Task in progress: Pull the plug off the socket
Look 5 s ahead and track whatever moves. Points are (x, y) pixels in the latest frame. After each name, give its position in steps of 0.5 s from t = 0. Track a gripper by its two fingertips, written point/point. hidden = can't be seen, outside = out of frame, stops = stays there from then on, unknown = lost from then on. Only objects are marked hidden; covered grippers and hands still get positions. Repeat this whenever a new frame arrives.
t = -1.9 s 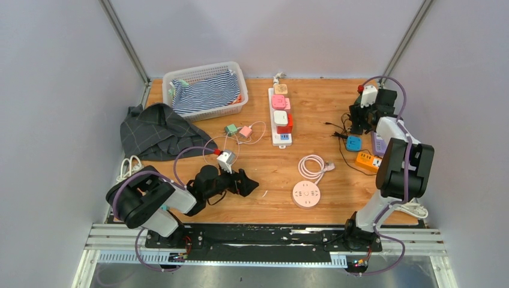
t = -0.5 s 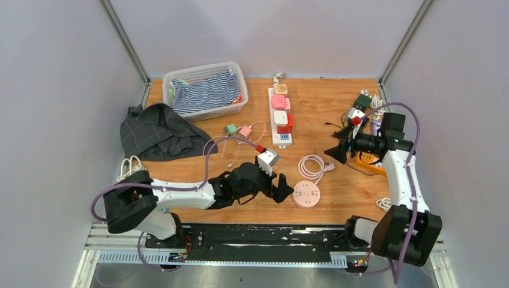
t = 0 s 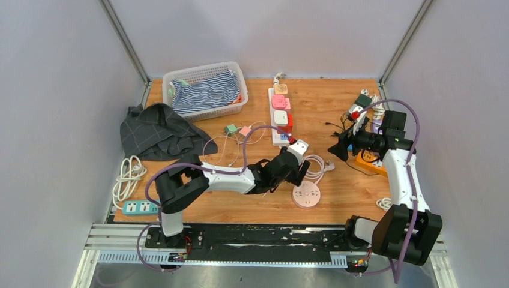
round pink socket: (306, 194) (306, 194) (305, 194) (302, 195) (302, 195) (302, 195) (303, 194) (270, 185) (240, 179) (227, 184) (226, 192)
robot's left gripper: (292, 164)/(305, 172) (300, 160)/(309, 165) (301, 162)/(306, 165) (287, 167)/(287, 167) (283, 155)/(302, 167) (294, 160)/(304, 165) (301, 161)/(302, 162) (260, 153)/(260, 153) (210, 141)/(210, 141) (208, 153)/(208, 153) (201, 157)/(202, 157)

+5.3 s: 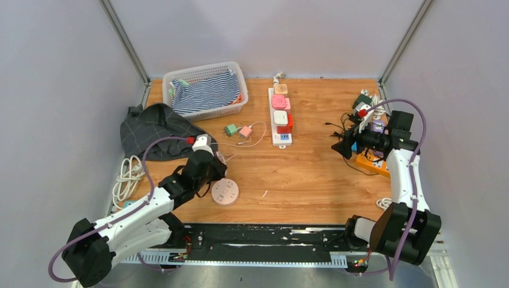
round pink socket: (225, 192) (218, 195) (205, 190) (192, 182) (192, 182) (192, 182) hidden hidden hidden hidden (192, 182)
thin pink cable: (229, 145) (228, 144) (220, 144) (210, 145) stops
robot's left gripper: (225, 166)/(226, 166) (223, 165)/(224, 165) (171, 150)/(171, 150) (143, 165)/(152, 143) (162, 144)/(174, 126) (205, 139)/(220, 139) (240, 155)/(257, 162) (262, 146)/(283, 153) (273, 143)/(295, 145) (272, 140)/(294, 140) (276, 133)/(297, 131)

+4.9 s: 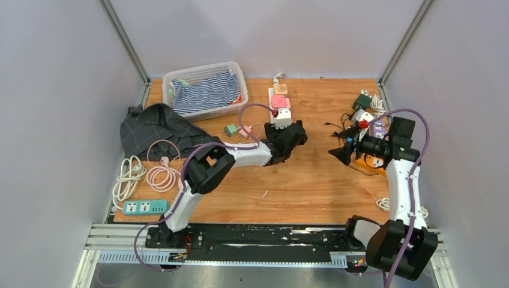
white power strip with coloured cubes: (281, 116) (280, 116) (280, 116) (280, 116) (280, 116) (288, 130) (295, 147) (291, 161) (281, 169) (276, 173) (276, 173)
white square plug: hidden hidden hidden hidden hidden hidden (284, 149) (275, 163) (265, 171) (260, 175) (259, 176)
robot's left gripper: (275, 134)/(297, 132) (275, 134)/(296, 131) (268, 139)/(290, 138) (270, 139)/(291, 139) (271, 139)/(288, 139) (268, 146)/(286, 149) (273, 167)/(287, 179) (261, 178)/(274, 191) (250, 185)/(263, 199) (243, 185)/(258, 202) (240, 181)/(253, 199)
robot's right gripper: (329, 150)/(339, 134) (329, 151)/(339, 134) (329, 152)/(339, 135) (328, 154)/(338, 137) (328, 154)/(338, 137) (328, 155)/(338, 138) (328, 155)/(338, 137) (328, 155)/(337, 137) (327, 156)/(335, 138) (324, 159)/(331, 140) (321, 164)/(328, 141)

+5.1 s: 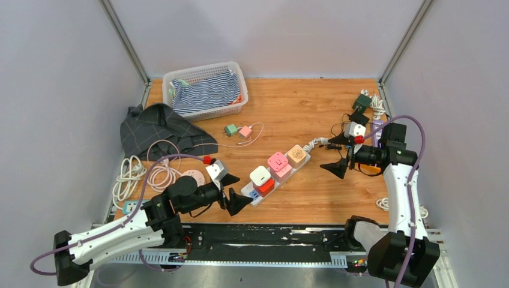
robot's left gripper: (241, 180)/(253, 198) (244, 169)/(257, 184) (249, 167)/(259, 176) (248, 170)/(259, 174) (252, 170)/(261, 174) (256, 173)/(262, 176) (259, 173)/(263, 175) (260, 174)/(264, 176) stops
robot's right gripper: (320, 165)/(327, 141) (312, 171)/(315, 146) (293, 193)/(286, 170) (283, 198)/(275, 182) (275, 197)/(269, 185) (275, 196)/(269, 184) (271, 192)/(267, 184) stops

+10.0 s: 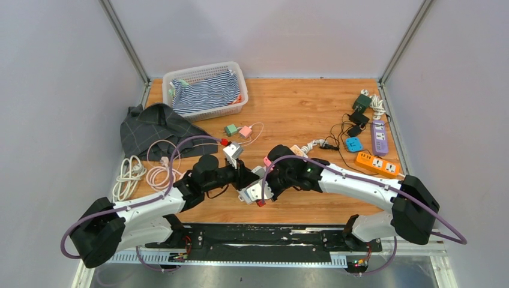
white square plug: (257, 173) (258, 173) (256, 173) (257, 173) (255, 172) (256, 172) (256, 171) (255, 173) (254, 170) (248, 163) (241, 155)
robot's left gripper: (257, 175)/(259, 177) (260, 174)/(262, 175) (255, 176)/(257, 177) (258, 174)/(260, 176) (255, 176)/(257, 177) (257, 174)/(258, 175) (257, 173)/(259, 174) (256, 174)/(258, 176) (256, 172)/(257, 173) (247, 162)/(249, 163) (235, 148)/(237, 149)
robot's right gripper: (263, 187)/(262, 184) (264, 187)/(262, 184) (263, 187)/(261, 184) (263, 187)/(262, 184) (263, 187)/(261, 184) (262, 187)/(260, 184) (262, 186)/(261, 184) (262, 186)/(261, 184) (267, 196)/(260, 182) (276, 204)/(267, 190) (284, 205)/(275, 191)

